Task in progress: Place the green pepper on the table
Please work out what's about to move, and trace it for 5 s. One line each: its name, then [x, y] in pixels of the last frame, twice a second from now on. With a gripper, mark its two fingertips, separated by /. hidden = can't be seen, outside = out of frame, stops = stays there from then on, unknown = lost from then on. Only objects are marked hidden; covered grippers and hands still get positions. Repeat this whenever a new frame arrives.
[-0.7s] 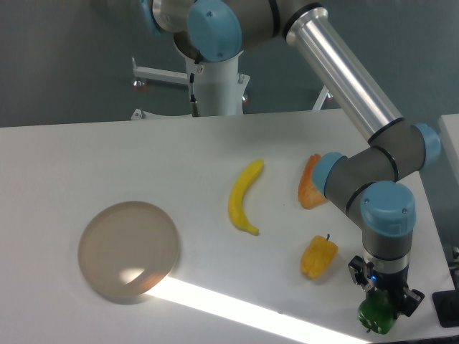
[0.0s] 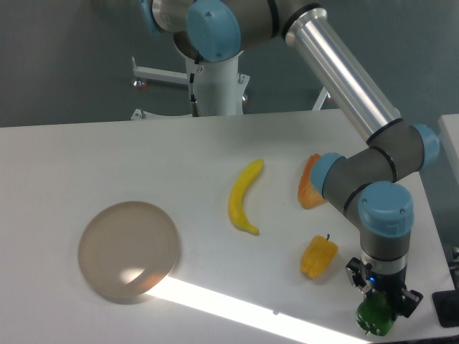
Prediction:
green pepper: [376, 314] [340, 292] [305, 271] [285, 272] [265, 272] [248, 272] [246, 272] [246, 272] [247, 271] stops
gripper: [392, 314]/[375, 304] [370, 307]/[354, 297] [320, 269]/[304, 260] [270, 251]/[255, 244] [261, 269]/[245, 265] [260, 272]/[245, 265] [258, 271]/[244, 264] [260, 272]/[242, 263] [262, 273]/[240, 262] [272, 274]/[236, 256] [301, 260]/[261, 245]

